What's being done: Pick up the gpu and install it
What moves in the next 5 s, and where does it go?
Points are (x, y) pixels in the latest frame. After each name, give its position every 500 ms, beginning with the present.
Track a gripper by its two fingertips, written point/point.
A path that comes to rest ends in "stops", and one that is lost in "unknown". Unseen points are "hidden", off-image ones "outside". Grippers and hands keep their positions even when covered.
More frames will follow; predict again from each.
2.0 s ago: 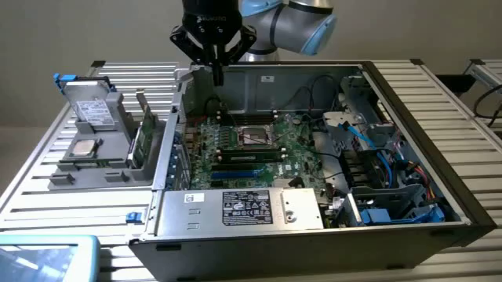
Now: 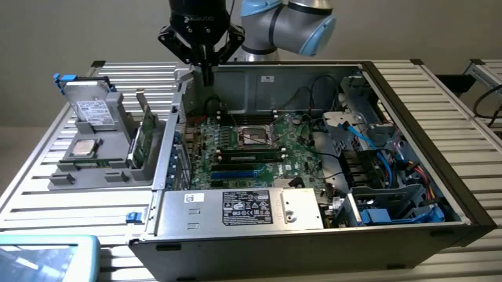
gripper: (209, 81)/(208, 81) (198, 82)/(197, 82) (186, 82)/(185, 82) (173, 82)/(172, 82) (160, 82)/(159, 82) (146, 83)/(145, 83) (133, 84)/(132, 84) (131, 83)/(130, 83) (127, 81)/(126, 81) (120, 81)/(119, 81) (120, 81)/(119, 81)

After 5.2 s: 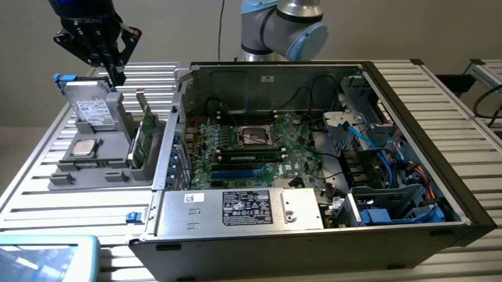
gripper: (120, 81)/(119, 81) (120, 81)/(119, 81) (122, 81)/(116, 81) (127, 81)/(108, 81) (124, 84)/(102, 84) (126, 88)/(104, 88) (127, 92)/(105, 92) (127, 95)/(105, 95) (127, 99)/(106, 99) (128, 102)/(107, 103) (130, 106)/(109, 106)

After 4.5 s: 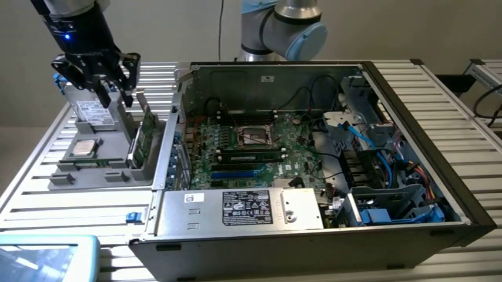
gripper: (128, 102)/(107, 103) (130, 106)/(109, 106) (131, 111)/(110, 112) (132, 115)/(112, 115) (134, 118)/(113, 118) (136, 121)/(112, 122) (138, 123)/(114, 125) (142, 124)/(118, 126) (142, 127)/(119, 130) (143, 131)/(120, 133) (145, 133)/(122, 136)

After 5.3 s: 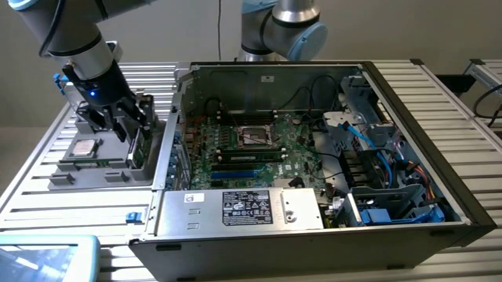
gripper: (146, 135)/(124, 137) (147, 135)/(125, 137) (148, 136)/(126, 138) (148, 137)/(127, 138) (149, 138)/(127, 139) (149, 139)/(128, 140) (149, 139)/(131, 140) (145, 140)/(135, 140) (144, 140)/(136, 140) (144, 139)/(136, 139) (141, 132)/(133, 132)

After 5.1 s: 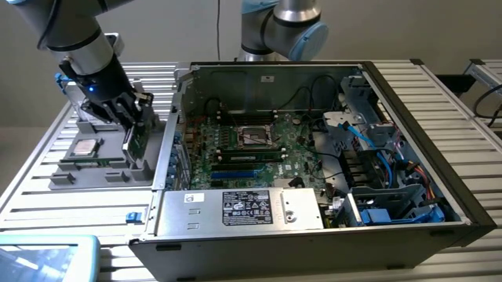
green graphics card: (138, 131) (135, 124) (131, 117) (128, 109) (125, 102) (123, 94) (125, 87) (126, 80) (127, 74) (134, 71) (141, 68)
gripper: (140, 130)/(132, 131) (138, 124)/(129, 125) (134, 117)/(125, 117) (131, 109)/(121, 109) (127, 101)/(117, 101) (127, 93)/(116, 94) (129, 84)/(118, 84) (130, 75)/(119, 75) (131, 69)/(119, 69) (136, 63)/(124, 63) (147, 61)/(134, 60)

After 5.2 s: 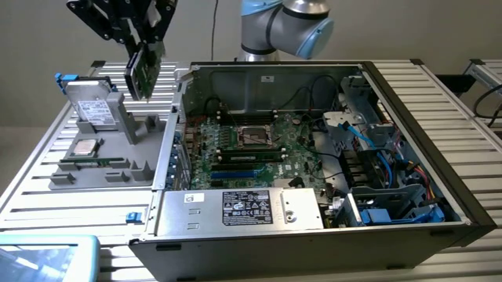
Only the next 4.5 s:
green graphics card: (144, 67) (154, 67) (166, 68) (180, 68) (194, 69) (208, 69) (222, 69) (241, 70) (254, 72) (264, 74)
gripper: (151, 61)/(138, 60) (157, 61)/(145, 60) (170, 61)/(158, 60) (184, 61)/(172, 60) (199, 61)/(187, 61) (213, 62)/(201, 61) (228, 62)/(216, 61) (242, 62)/(230, 62) (257, 64)/(245, 64) (270, 68)/(259, 67)

